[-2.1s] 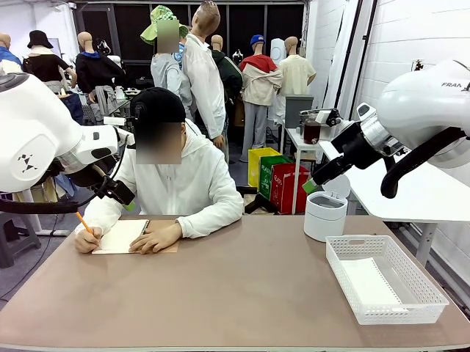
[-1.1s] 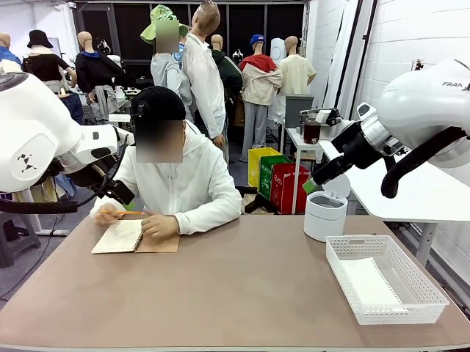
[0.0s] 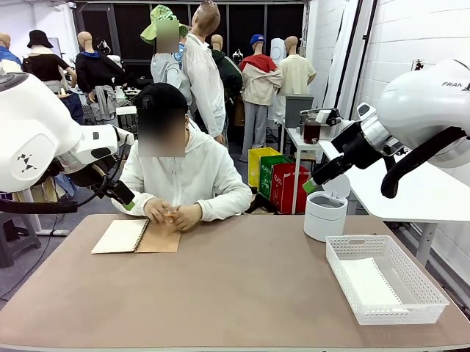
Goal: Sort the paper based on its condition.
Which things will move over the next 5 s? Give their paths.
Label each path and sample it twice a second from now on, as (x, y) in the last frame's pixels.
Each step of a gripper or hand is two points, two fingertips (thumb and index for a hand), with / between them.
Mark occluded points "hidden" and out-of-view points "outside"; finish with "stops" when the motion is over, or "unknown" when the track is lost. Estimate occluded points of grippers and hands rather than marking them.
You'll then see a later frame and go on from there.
white notebook paper sheet: (120, 236) (120, 236) (120, 235) (129, 225) (139, 215) (159, 202) (174, 196) (172, 194) (157, 190) (153, 193) (160, 202)
orange pencil: (168, 216) (196, 235) stops
hand on the left: (167, 210)/(169, 218) (130, 243)/(124, 253) (132, 238)/(126, 245) (148, 223)/(143, 231) (163, 208)/(160, 218) (179, 191)/(182, 199) (186, 179)/(191, 183) (178, 177)/(183, 179) (162, 176)/(167, 177) (154, 183)/(158, 185) (155, 195)/(156, 201)
hand on the right: (172, 209)/(170, 216) (192, 238)/(196, 246) (182, 235)/(189, 238) (167, 234)/(166, 241) (152, 233)/(143, 244) (149, 233)/(140, 245) (149, 233)/(140, 245) (149, 233)/(140, 245) (158, 210)/(148, 218) (163, 196)/(154, 202) (162, 198)/(155, 204)

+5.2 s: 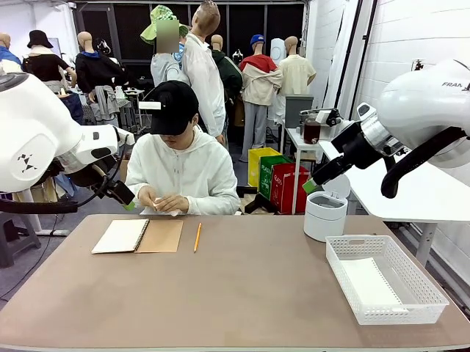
white notebook paper sheet: (162, 206) (162, 196) (161, 194) (160, 196) (158, 197) (172, 209) (219, 248) (229, 266) (237, 281) stops
hand on the left: (155, 199)/(155, 208) (155, 188)/(163, 199) (153, 187)/(166, 199) (153, 191)/(163, 196) (154, 190)/(159, 197) (156, 196)/(153, 210) (152, 206)/(153, 215) (150, 204)/(151, 213) (148, 201)/(151, 209) (142, 195)/(149, 207) (139, 194)/(146, 206)
hand on the right: (161, 199)/(155, 205) (164, 190)/(155, 192) (164, 186)/(153, 188) (160, 190)/(149, 193) (159, 190)/(148, 196) (174, 203)/(165, 212) (217, 237)/(212, 247) (221, 225)/(225, 235) (220, 215)/(229, 224) (209, 215)/(219, 222) (209, 216)/(218, 223)

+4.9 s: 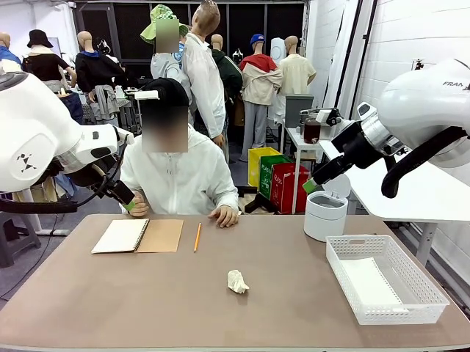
hand on the left: (139, 194)/(146, 206) (140, 196)/(145, 208) (141, 197)/(146, 206) (143, 197)/(146, 206) (146, 197)/(144, 204) (157, 192)/(155, 200) outside outside outside outside outside
robot's right gripper: (321, 182)/(305, 189) (308, 187)/(293, 197) (274, 206)/(263, 224) (270, 213)/(260, 233) (270, 211)/(260, 232) (252, 221)/(245, 243) (238, 242)/(235, 265) (239, 248)/(237, 271) (238, 252)/(235, 275) (234, 261)/(231, 284) (233, 266)/(231, 288)

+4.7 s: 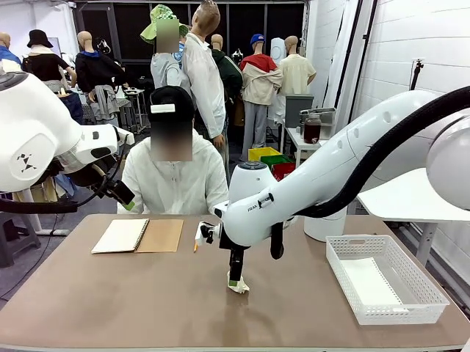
white notebook paper sheet: (237, 282) (237, 282) (241, 280) (244, 280) stops
robot's right gripper: (234, 263)/(231, 285) (233, 267)/(231, 289) (233, 273)/(231, 291) (231, 278)/(229, 287) (232, 277)/(231, 285) (234, 274)/(233, 281) (232, 270)/(230, 277) (235, 263)/(232, 276) (243, 254)/(237, 275) (250, 256)/(244, 277) (250, 262)/(244, 283)

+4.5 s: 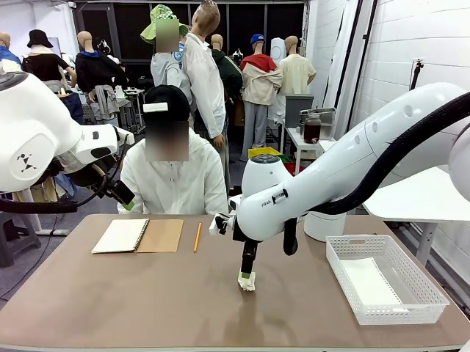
white notebook paper sheet: (247, 279) (245, 278) (243, 277) (239, 277) (232, 279) (230, 278) (232, 262) (265, 230) (287, 215) (296, 206) (306, 194)
robot's right gripper: (250, 256)/(244, 277) (250, 262)/(244, 283) (248, 267)/(242, 288) (247, 272)/(243, 290) (244, 279)/(242, 285) (241, 282)/(241, 282) (239, 274)/(239, 274) (273, 235)/(273, 235) (302, 222)/(302, 222) (302, 222)/(302, 222) (317, 203)/(317, 203)

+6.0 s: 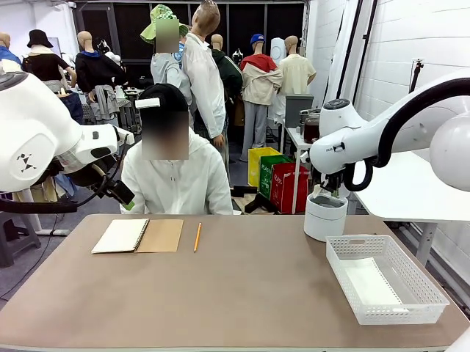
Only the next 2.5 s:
robot's right gripper: (335, 196)/(335, 196) (336, 198)/(336, 198) (338, 196)/(333, 200) (340, 186)/(326, 197) (336, 185)/(319, 197) (337, 185)/(319, 197)

